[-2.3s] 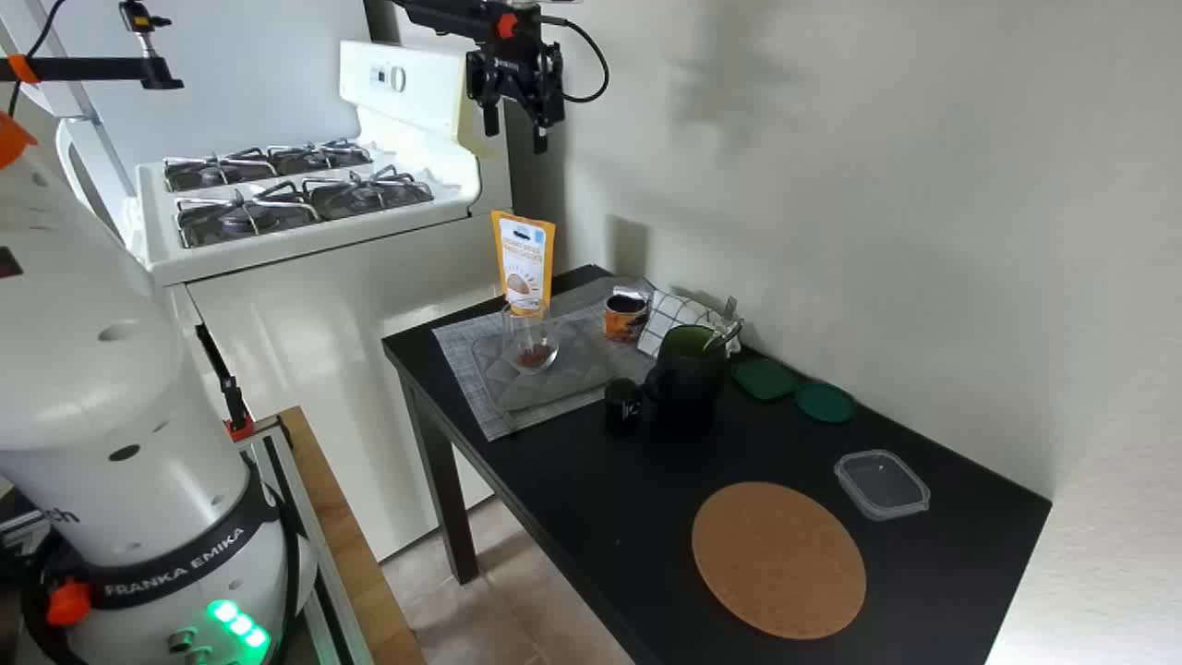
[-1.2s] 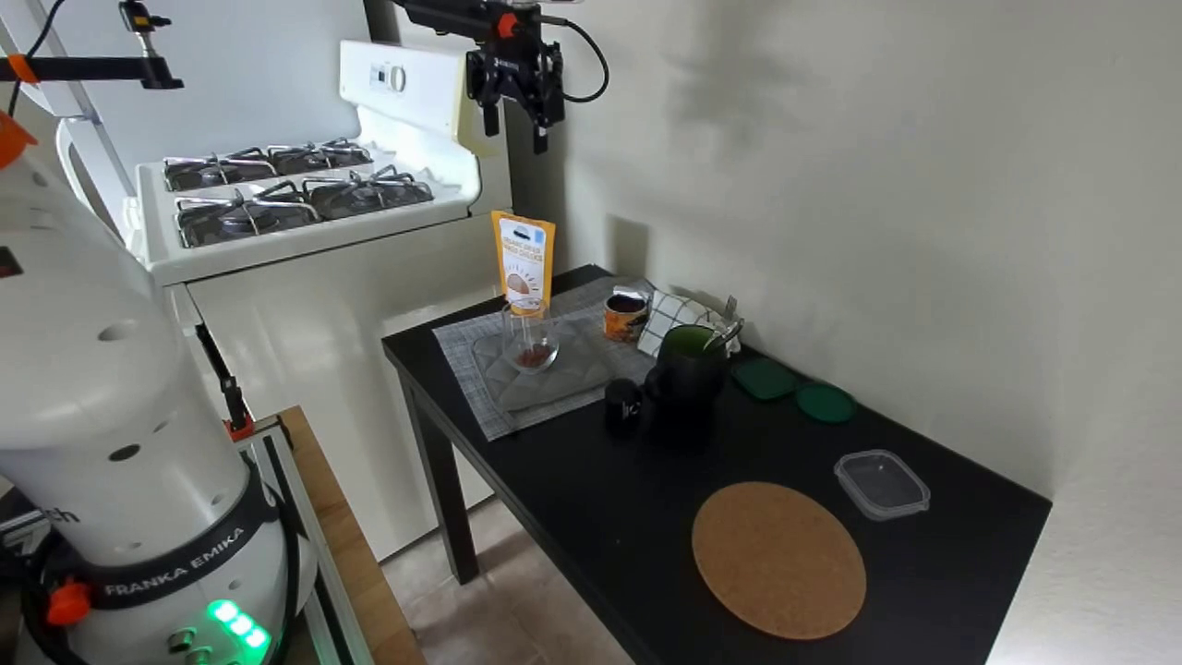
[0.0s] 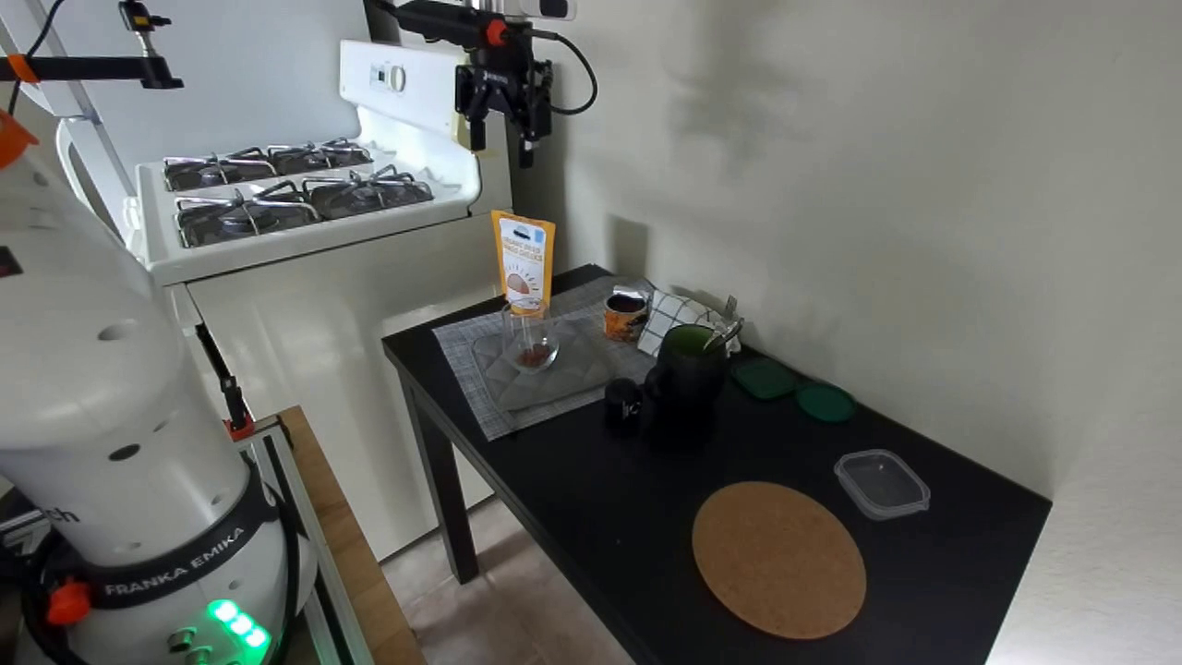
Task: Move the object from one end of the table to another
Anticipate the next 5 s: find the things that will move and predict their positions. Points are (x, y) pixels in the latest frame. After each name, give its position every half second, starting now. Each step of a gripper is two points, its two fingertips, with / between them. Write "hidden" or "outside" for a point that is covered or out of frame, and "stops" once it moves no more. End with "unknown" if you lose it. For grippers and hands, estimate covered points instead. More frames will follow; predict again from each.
clear glass cup with reddish-brown contents: (530, 338) (530, 338) (530, 338) (530, 338) (530, 338) (530, 338) (530, 338) (530, 338) (530, 338) (516, 340) (502, 342)
gripper: (528, 166)/(483, 151) (512, 206)/(474, 196) (527, 246)/(492, 236) (542, 257)/(507, 253) (556, 282)/(524, 279) (560, 296)/(529, 288) (553, 312)/(523, 301) (547, 325)/(521, 313) (536, 340)/(522, 333) (533, 340)/(531, 339) (512, 337)/(511, 336)

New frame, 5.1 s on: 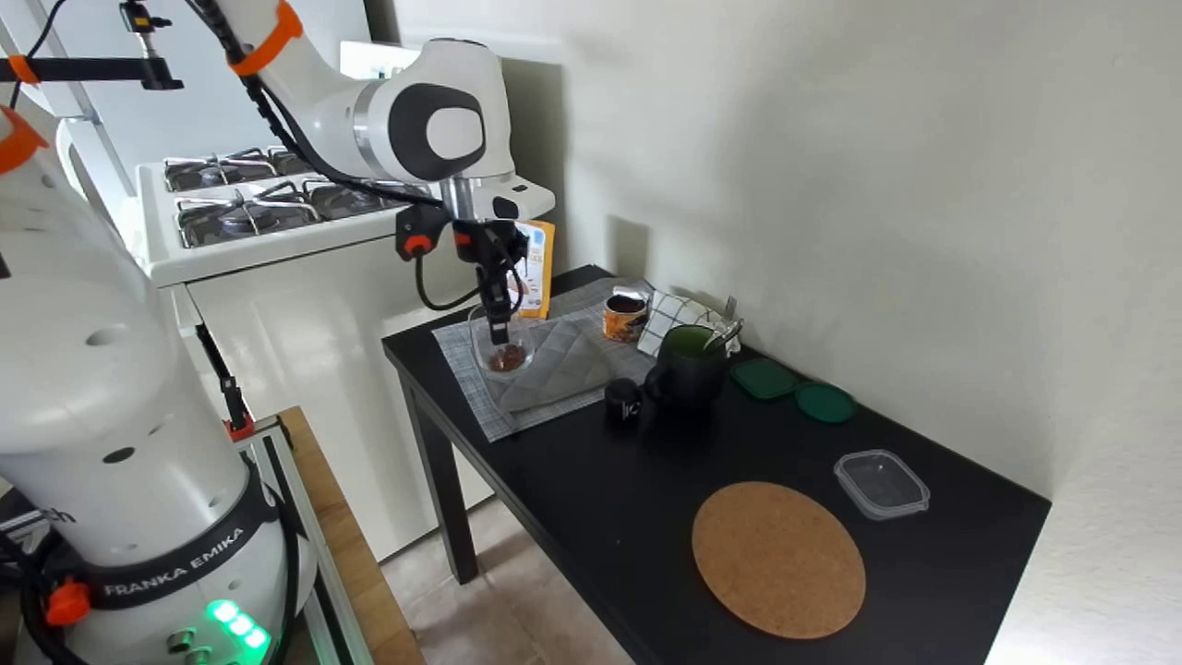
clear glass cup with reddish-brown contents: (500, 342) (514, 337) (517, 344) (531, 416) (554, 450) (580, 473) (606, 495) (732, 423) (779, 386) (772, 391) (770, 404)
gripper: (504, 341)/(503, 339) (503, 333)/(504, 331) (507, 339)/(508, 338) (509, 414)/(511, 412) (527, 489)/(531, 487) (539, 496)/(543, 494) (570, 494)/(574, 492) (712, 434)/(715, 431) (755, 389)/(757, 386) (747, 386)/(749, 384) (751, 410)/(753, 408)

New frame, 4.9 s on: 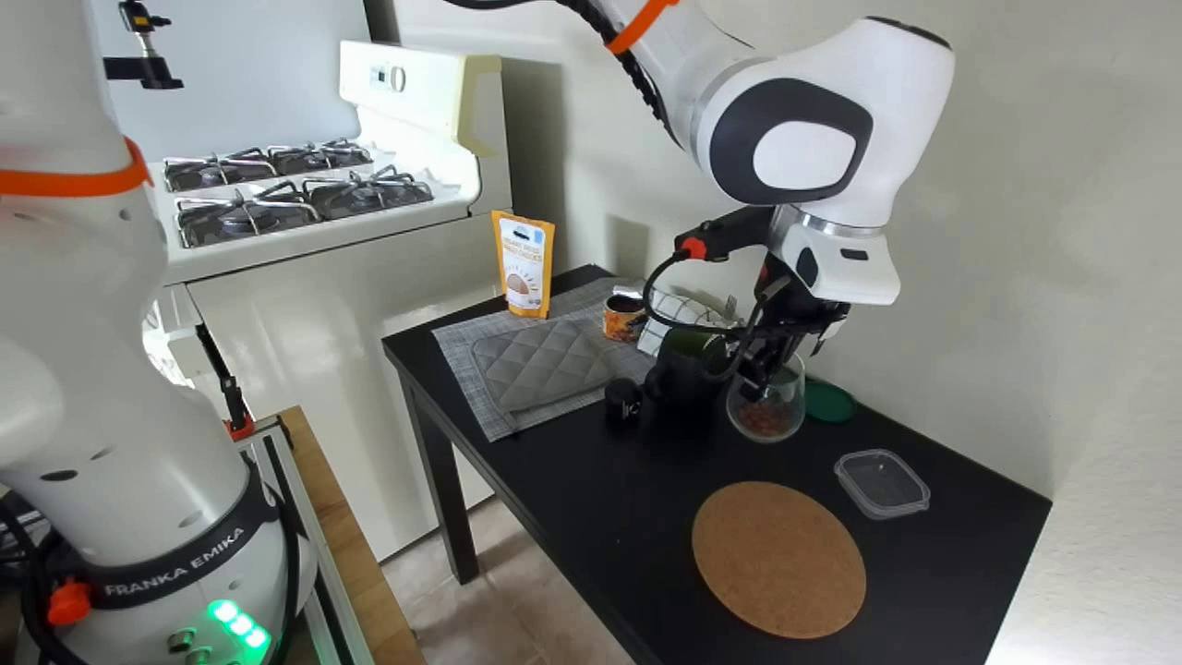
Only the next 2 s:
clear glass cup with reddish-brown contents: (766, 395) (779, 426) (790, 434) stops
gripper: (750, 399)/(752, 397) (763, 427)/(765, 426) (776, 434)/(778, 432) (778, 421)/(800, 403) (768, 376)/(794, 338)

